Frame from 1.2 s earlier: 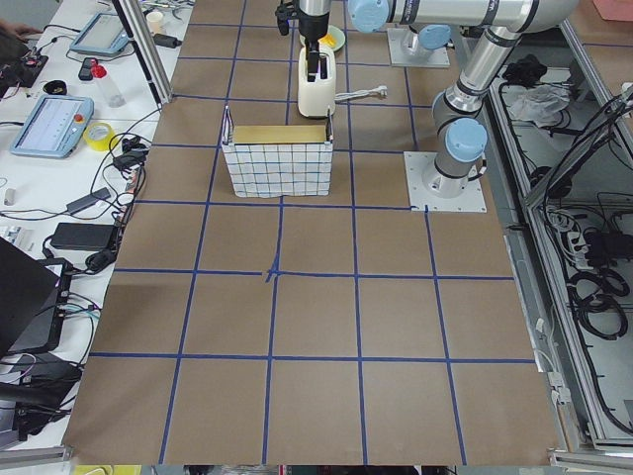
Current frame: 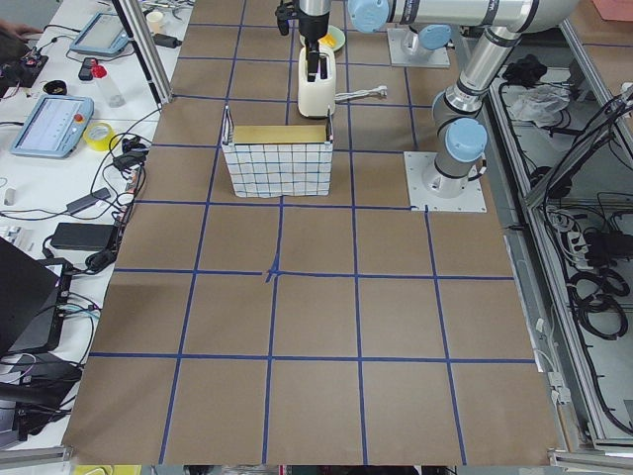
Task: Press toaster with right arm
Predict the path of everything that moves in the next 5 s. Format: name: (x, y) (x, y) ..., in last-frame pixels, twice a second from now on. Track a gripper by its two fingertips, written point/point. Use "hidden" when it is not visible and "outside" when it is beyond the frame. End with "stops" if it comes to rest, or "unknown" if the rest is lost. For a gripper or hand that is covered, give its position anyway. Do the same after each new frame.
right gripper: (313, 46)/(313, 44) (313, 49)/(313, 47) (313, 52)/(313, 50) (314, 56)/(314, 54) (314, 58)/(314, 56) (314, 61)/(314, 59) (314, 65)/(314, 63) (314, 68)/(314, 66) (314, 70)/(314, 68) (313, 69)/(313, 67) (313, 62)/(313, 60)

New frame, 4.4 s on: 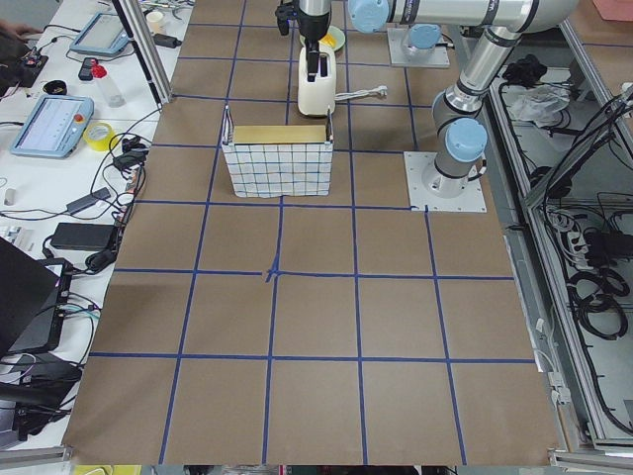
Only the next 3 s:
right gripper: (314, 70)/(314, 68) (313, 63)/(313, 61) (313, 57)/(313, 55) (313, 50)/(313, 48) stops

